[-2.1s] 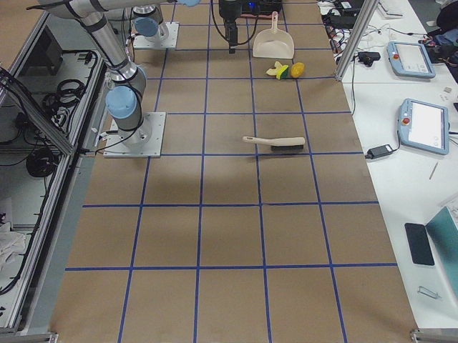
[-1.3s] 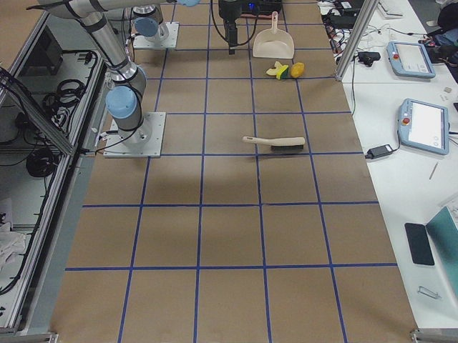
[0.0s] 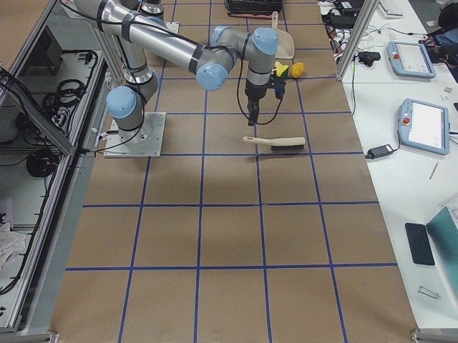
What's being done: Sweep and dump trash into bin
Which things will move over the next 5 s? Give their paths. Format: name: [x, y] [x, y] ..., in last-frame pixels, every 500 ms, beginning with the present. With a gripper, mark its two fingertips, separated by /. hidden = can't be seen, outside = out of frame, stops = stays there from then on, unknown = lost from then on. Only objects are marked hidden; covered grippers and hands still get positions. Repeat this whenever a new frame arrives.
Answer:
cream hand brush with dark bristles: [278, 143] [278, 143] [278, 143] [278, 143] [278, 143] [278, 143] [279, 139] [283, 131] [287, 123] [289, 114] [290, 101]
robot's left gripper: [271, 1]/[257, 4] [277, 12]/[264, 12] [279, 15]/[266, 15] [277, 20]/[265, 20] [279, 21]/[267, 21] [280, 23]/[268, 23] [277, 24]/[271, 24] stops
robot's right gripper: [250, 110]/[250, 126] [251, 124]/[251, 140] [250, 130]/[251, 145] [251, 135]/[251, 149] [250, 137]/[251, 149] [251, 138]/[252, 149] [252, 141]/[252, 147] [255, 141]/[256, 145] [261, 129]/[262, 134] [267, 111]/[268, 115] [271, 95]/[272, 99]

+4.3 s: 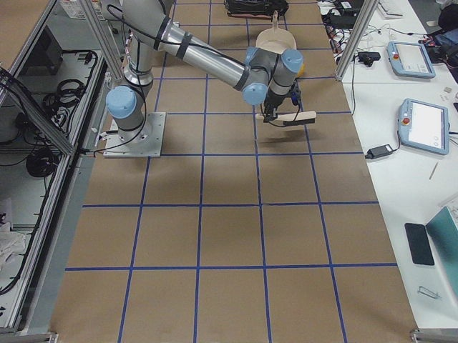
cream hand brush with dark bristles: [289, 118] [290, 106] [290, 93] [290, 83] [287, 77] [284, 72] [282, 65] [279, 58] [277, 49] [279, 45] [283, 46]
orange-yellow oval toy food: [297, 70] [297, 70] [297, 70] [297, 70] [297, 68] [296, 65] [294, 58] [292, 52] [289, 44] [287, 41] [287, 41]
yellow-green sponge: hidden hidden hidden [283, 72] [283, 70] [283, 67] [280, 60] [277, 53] hidden hidden hidden
pale yellow curved food scrap: hidden hidden hidden [274, 69] [275, 68] [275, 65] [272, 58] [269, 51] [266, 48] stops
robot's right gripper: [264, 118]/[265, 122] [271, 100]/[271, 104] [270, 89]/[271, 93] [268, 82]/[269, 85] [265, 76]/[266, 80] [262, 71]/[263, 74] [259, 62]/[259, 66] [258, 54]/[257, 58] [254, 43]/[254, 47] [253, 35]/[252, 39] [260, 35]/[259, 39]

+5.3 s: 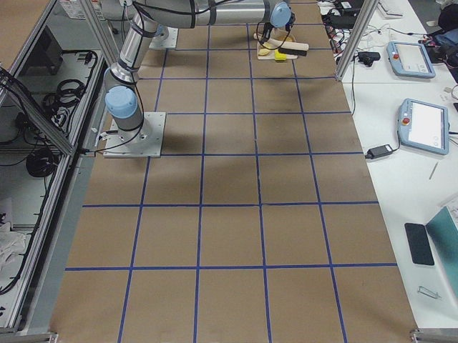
cream hand brush with dark bristles: [285, 46] [288, 57] [291, 65] [291, 68] [295, 85] [292, 106] [288, 128] [285, 139] [283, 142] stops
beige dustpan: [278, 41] [278, 40] [279, 36] [280, 26] [274, 10] hidden hidden hidden hidden hidden hidden
orange-yellow oval toy food: [287, 41] [287, 42] [286, 42] hidden [278, 6] hidden hidden hidden hidden hidden hidden
robot's left gripper: [277, 24]/[272, 25] [277, 24]/[272, 24] [276, 21]/[271, 21] [274, 11]/[269, 11] outside outside outside outside outside outside outside
robot's right gripper: [262, 40]/[261, 44] [267, 54]/[266, 58] [265, 59]/[265, 63] [268, 64]/[268, 67] [271, 81]/[272, 85] [267, 106]/[267, 111] [262, 132]/[262, 136] [259, 139]/[259, 143] [258, 140]/[258, 145] stops

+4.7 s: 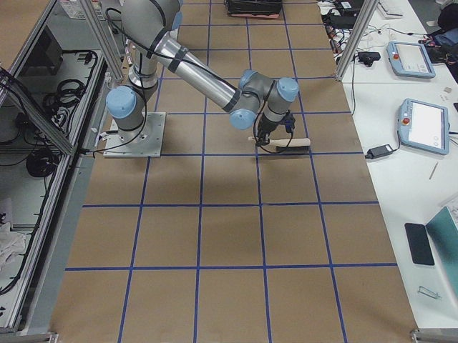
robot's right gripper: [257, 141]/[258, 146] [258, 137]/[259, 149] [260, 130]/[261, 146] [258, 113]/[259, 129] [251, 89]/[254, 104] [250, 67]/[255, 82] [246, 61]/[252, 76] [245, 59]/[249, 73] [244, 58]/[248, 73] [242, 65]/[245, 77] [241, 59]/[245, 73]

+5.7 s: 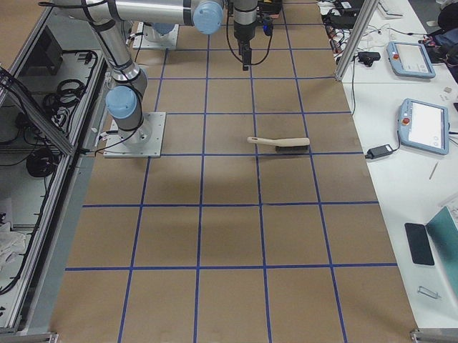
robot's left gripper: outside outside [278, 6]/[273, 6] [278, 18]/[273, 17] [277, 21]/[272, 21] [277, 22]/[272, 22] [282, 14]/[271, 14] outside/[267, 2] outside outside outside

